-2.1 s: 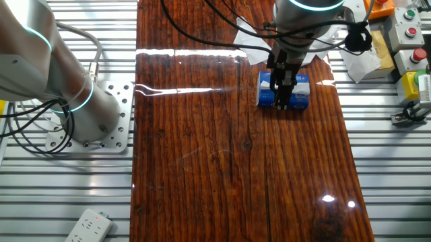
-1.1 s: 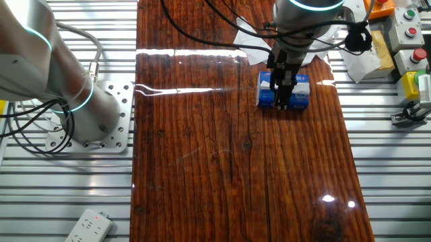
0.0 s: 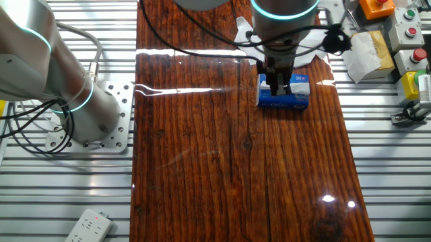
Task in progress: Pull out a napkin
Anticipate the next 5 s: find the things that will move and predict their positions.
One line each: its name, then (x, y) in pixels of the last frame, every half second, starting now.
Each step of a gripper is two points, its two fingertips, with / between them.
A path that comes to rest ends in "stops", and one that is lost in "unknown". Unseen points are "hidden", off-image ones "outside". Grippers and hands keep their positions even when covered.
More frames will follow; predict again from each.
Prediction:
gripper: (275, 87)/(276, 92) (275, 90)/(275, 90) (287, 86)/(287, 86) (296, 85)/(296, 85) (299, 86)/(299, 86) (300, 82)/(300, 82) (300, 79)/(300, 79) (300, 80)/(300, 81) (299, 77)/(300, 87) (302, 72)/(303, 93) (298, 75)/(300, 100)

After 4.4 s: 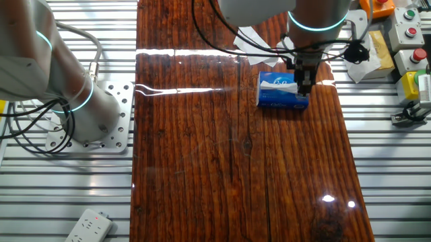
white napkin: (286, 87) (286, 87) (286, 87) (285, 87) (285, 87) (285, 87) (285, 86) (287, 80) (290, 75) (291, 73) (292, 68)
gripper: (302, 75)/(302, 89) (300, 72)/(301, 98) (298, 75)/(299, 101) (298, 77)/(299, 100) (298, 82)/(299, 95) (299, 88)/(299, 89) (304, 85)/(304, 85) (308, 76)/(308, 76) (311, 64)/(311, 64) (310, 55)/(310, 55) (308, 48)/(308, 48)

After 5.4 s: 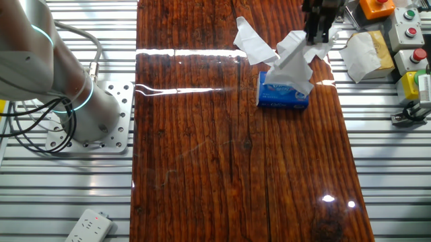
white napkin: (292, 63) (292, 56) (292, 51) (294, 42) (290, 43) (288, 45) (287, 48) (287, 49) (286, 52) (283, 55) (283, 56)
gripper: (309, 43)/(309, 43) (308, 35)/(308, 35) (308, 28)/(308, 28) (308, 23)/(308, 23) (304, 25)/(304, 25) (304, 26)/(304, 26) (301, 33)/(301, 33) (301, 33)/(301, 33) (299, 36)/(299, 36) (296, 41)/(296, 41) (297, 41)/(297, 41)

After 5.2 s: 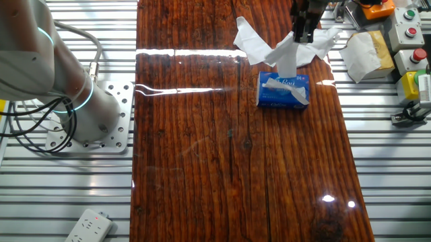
white napkin: (283, 56) (283, 55) (283, 55) (283, 56) (282, 57) (282, 59) (284, 63) (288, 62) (293, 53) stops
gripper: (296, 41)/(296, 41) (297, 41)/(297, 41) (296, 42)/(296, 42) (297, 42)/(297, 42) (296, 42)/(296, 42) (296, 46)/(296, 46) (299, 55)/(299, 55) (305, 46)/(305, 46) (306, 37)/(306, 37) (312, 33)/(312, 33) (310, 39)/(310, 39)

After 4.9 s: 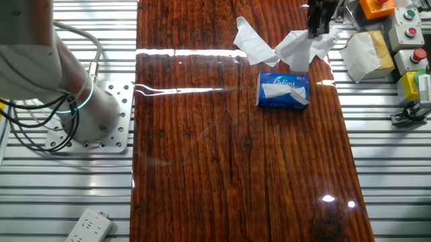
gripper: (311, 37)/(311, 37) (309, 44)/(309, 44) (306, 49)/(306, 49) (304, 52)/(304, 52) (303, 52)/(303, 52) (303, 49)/(303, 55) (305, 41)/(304, 59) (308, 34)/(312, 62) (310, 51)/(317, 75) (306, 65)/(309, 76) (300, 73)/(300, 73)

